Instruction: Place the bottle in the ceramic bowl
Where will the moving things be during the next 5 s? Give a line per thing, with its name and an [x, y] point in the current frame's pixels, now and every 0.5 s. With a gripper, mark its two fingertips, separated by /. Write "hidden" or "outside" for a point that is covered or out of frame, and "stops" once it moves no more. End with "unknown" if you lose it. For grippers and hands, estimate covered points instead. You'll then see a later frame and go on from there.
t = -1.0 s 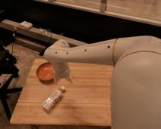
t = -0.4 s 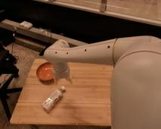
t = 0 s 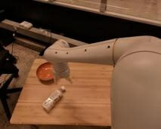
small white plastic bottle: [53, 100] [53, 100] [53, 100] [53, 100] [53, 100] [53, 100] [53, 100] [54, 100] [57, 96] [61, 84] [58, 73]
robot's right gripper: [57, 85]/[73, 83] [57, 85]/[73, 83] [57, 85]/[73, 83] [56, 85]/[72, 84] [54, 90]/[68, 89] [52, 92]/[66, 93] [52, 94]/[65, 96] [51, 96]/[63, 98] [59, 94]/[62, 94] [64, 81]/[65, 82] [62, 71]/[63, 71]

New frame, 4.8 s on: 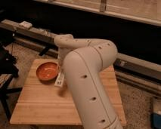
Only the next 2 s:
small white plastic bottle: [61, 76] [54, 69] [49, 64] stops
robot's right gripper: [64, 75]/[65, 75] [57, 66]/[58, 66] [50, 62]/[55, 63] [45, 64]/[58, 65] [44, 62]/[59, 63]

